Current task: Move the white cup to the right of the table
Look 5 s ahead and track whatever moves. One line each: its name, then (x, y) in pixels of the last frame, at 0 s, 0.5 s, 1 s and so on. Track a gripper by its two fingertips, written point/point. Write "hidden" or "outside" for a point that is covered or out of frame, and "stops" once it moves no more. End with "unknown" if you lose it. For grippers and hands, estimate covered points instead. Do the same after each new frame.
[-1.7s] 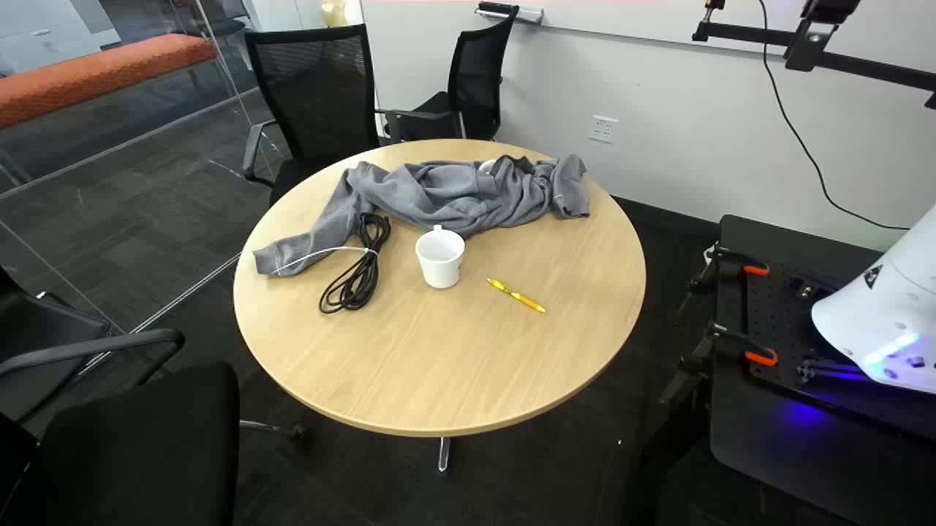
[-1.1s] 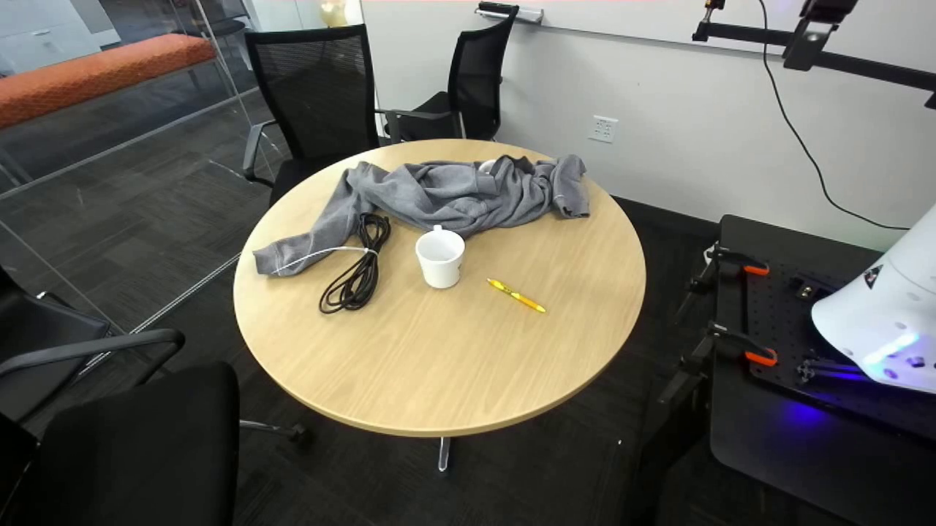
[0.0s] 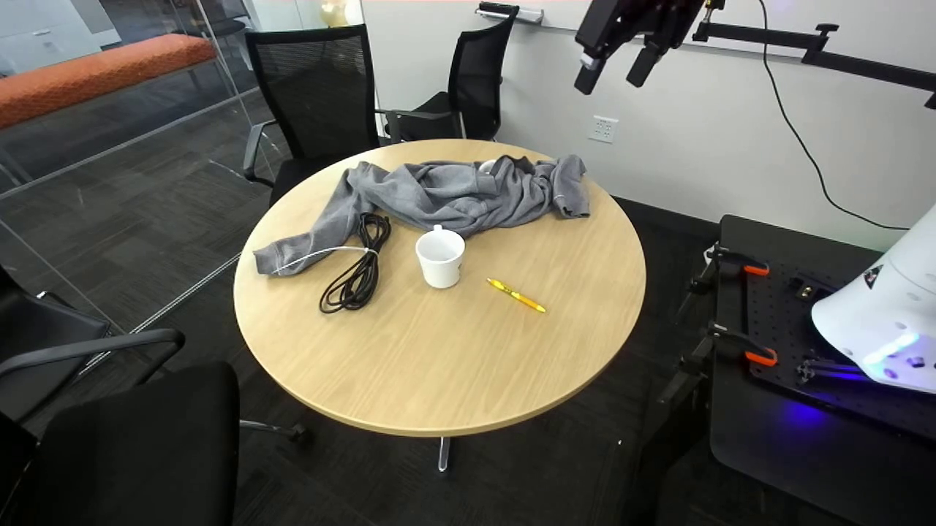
gripper: (628, 82)/(582, 88) (556, 112)/(505, 118) (518, 145)/(467, 153) (507, 176)/(458, 184) (512, 206)/(466, 213) (512, 215)/(467, 222) (511, 217)/(466, 225) (498, 225)/(456, 234) (492, 232)/(452, 242) (487, 239)/(449, 251) (478, 247)/(447, 257)

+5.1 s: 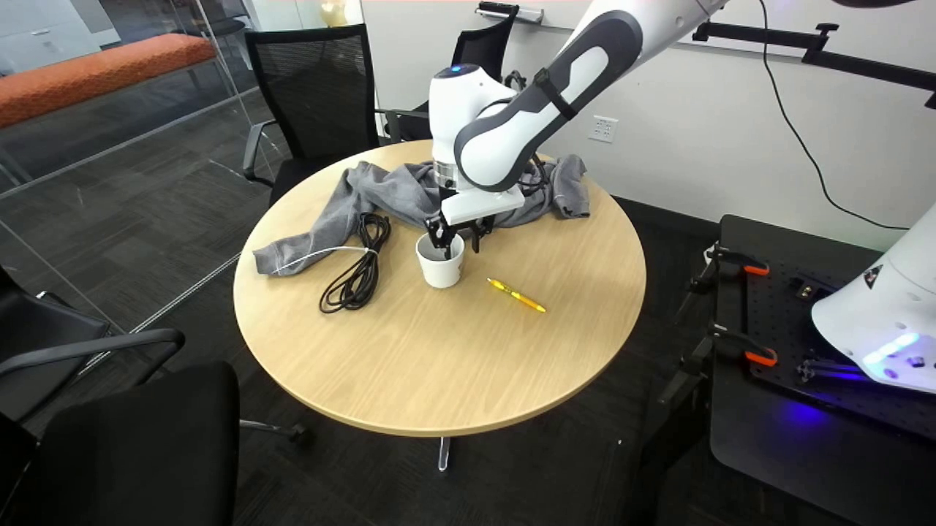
white cup: (440, 257) (437, 258) (436, 257) (439, 250) (445, 247) (449, 246) (460, 247) (480, 249) (502, 245) (524, 241) (537, 235)
gripper: (474, 250)/(448, 257) (459, 255)/(455, 257) (458, 254)/(454, 256) (462, 249)/(457, 249) (467, 246)/(462, 247) (470, 248)/(465, 248) (480, 251)/(475, 250) (502, 255)/(497, 255) (525, 256)/(520, 254) (548, 251)/(544, 250) (560, 246)/(555, 244)

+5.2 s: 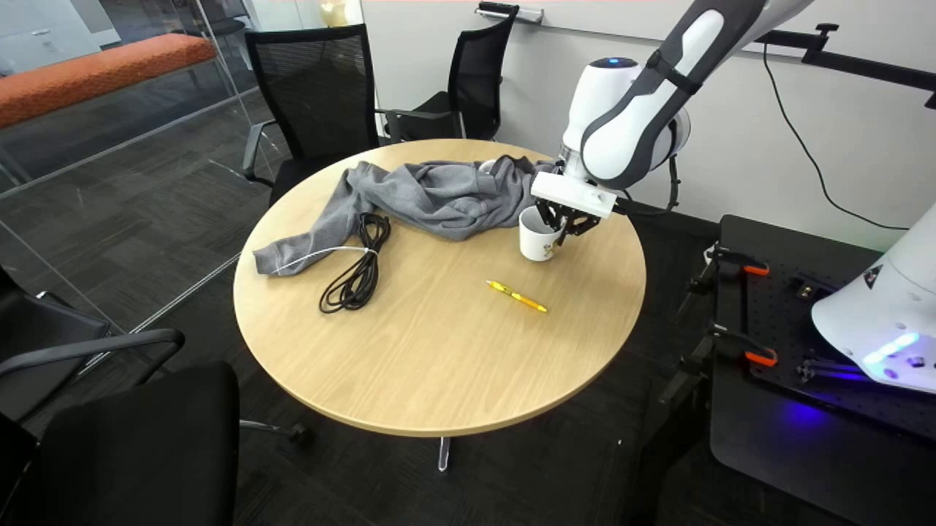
white cup: (540, 232) (538, 226) (536, 226) (531, 225) (523, 227) (517, 230) (513, 230) stops
gripper: (560, 242)/(556, 240) (559, 235)/(554, 234) (558, 234)/(553, 233) (552, 233)/(547, 232) (545, 235)/(540, 234) (537, 237)/(532, 236) (531, 239)/(527, 237) (529, 239)/(524, 237) (528, 237)/(518, 233) (540, 240)/(511, 231) (556, 233)/(516, 220)

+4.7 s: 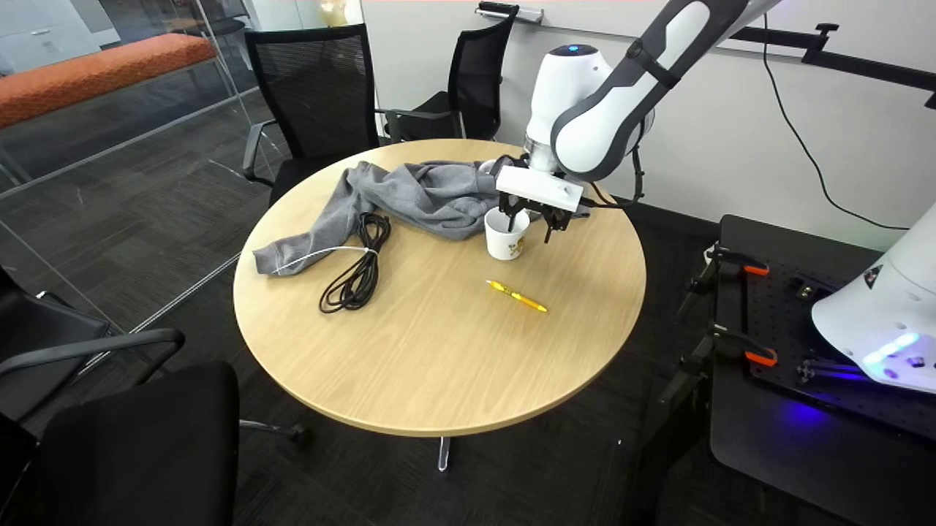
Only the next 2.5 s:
gripper: (545, 239)/(513, 229) (558, 229)/(517, 216) (560, 218)/(516, 211) (567, 213)/(520, 213) (590, 215)/(543, 228) (599, 204)/(556, 224)

